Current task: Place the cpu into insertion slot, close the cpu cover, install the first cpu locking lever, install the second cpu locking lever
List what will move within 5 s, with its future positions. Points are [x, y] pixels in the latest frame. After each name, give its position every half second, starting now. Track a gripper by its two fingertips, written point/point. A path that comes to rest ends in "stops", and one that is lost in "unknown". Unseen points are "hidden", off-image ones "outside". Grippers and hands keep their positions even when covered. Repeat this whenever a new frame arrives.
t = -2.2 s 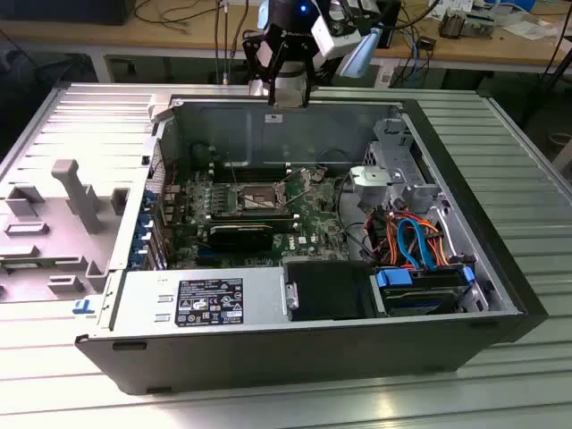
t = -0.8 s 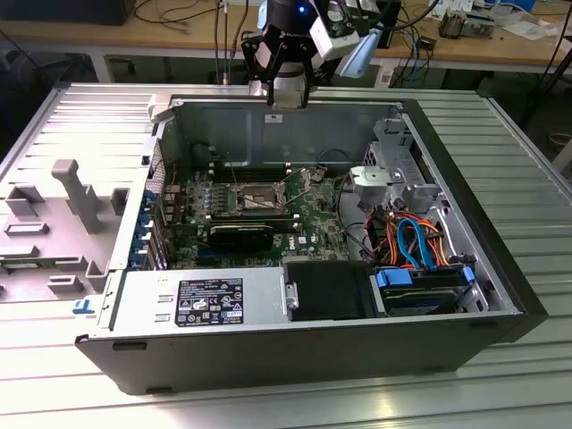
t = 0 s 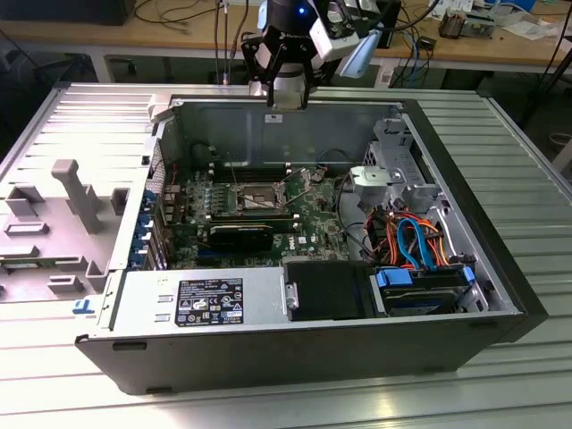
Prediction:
silver CPU chip: [288, 100] [287, 101] [287, 101] [287, 102] [286, 103] [286, 104] [286, 105] [286, 106] [285, 107] [285, 111] [284, 123]
gripper: [301, 105]/[272, 104] [301, 106]/[272, 105] [300, 107]/[272, 105] [300, 108]/[271, 107] [300, 109]/[271, 108] [300, 110]/[271, 109] [299, 110]/[271, 109] [299, 111]/[271, 110] [299, 112]/[271, 111] [299, 115]/[270, 114] [297, 128]/[270, 127]

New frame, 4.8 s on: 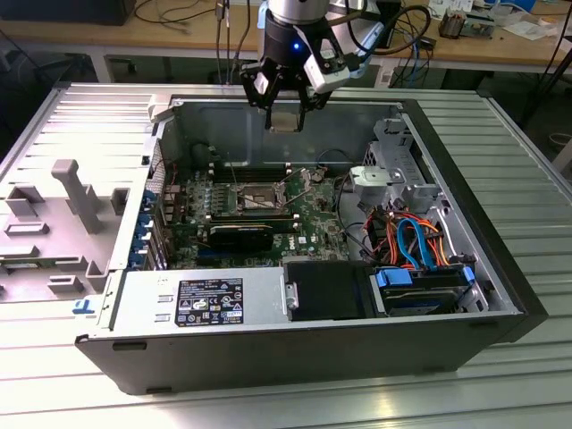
silver CPU chip: [284, 122] [284, 124] [283, 126] [283, 127] [283, 127] [282, 128] [282, 130] stops
gripper: [297, 127]/[270, 126] [297, 128]/[270, 127] [297, 130]/[269, 129] [296, 132]/[269, 131] [296, 133]/[269, 132] [296, 133]/[268, 132] [295, 135]/[268, 134] stops

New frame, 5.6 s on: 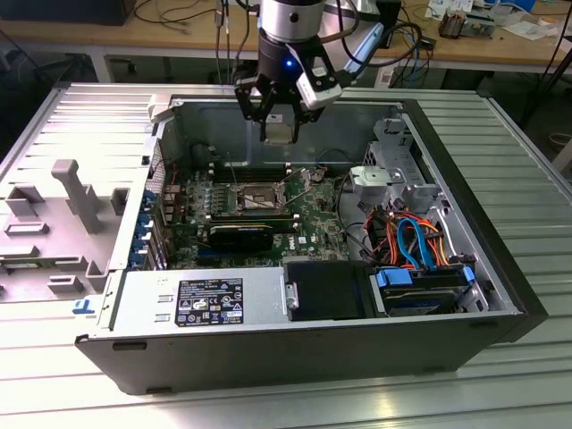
silver CPU chip: [279, 134] [278, 135] [277, 136] [277, 136] [276, 137] [275, 138] [274, 139] [274, 141] stops
gripper: [292, 139]/[265, 138] [291, 140]/[264, 139] [290, 141]/[263, 140] [289, 142]/[263, 141] [288, 143]/[261, 142] [288, 143]/[261, 142] [287, 144]/[260, 143] [286, 145]/[259, 144] stops

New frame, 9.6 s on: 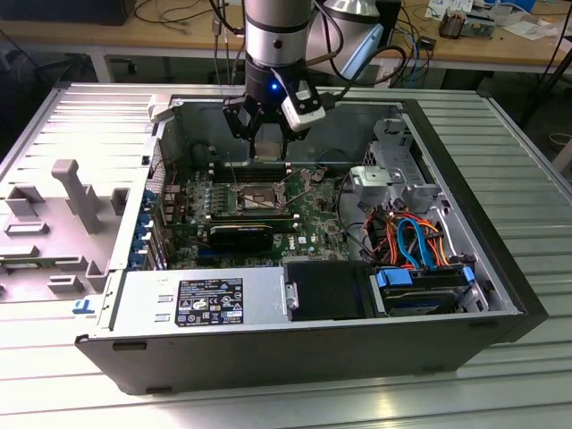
gripper: [281, 156]/[254, 155] [281, 156]/[254, 156] [281, 160]/[254, 159] [281, 162]/[254, 161] [281, 163]/[254, 162] [281, 164]/[254, 163] stops

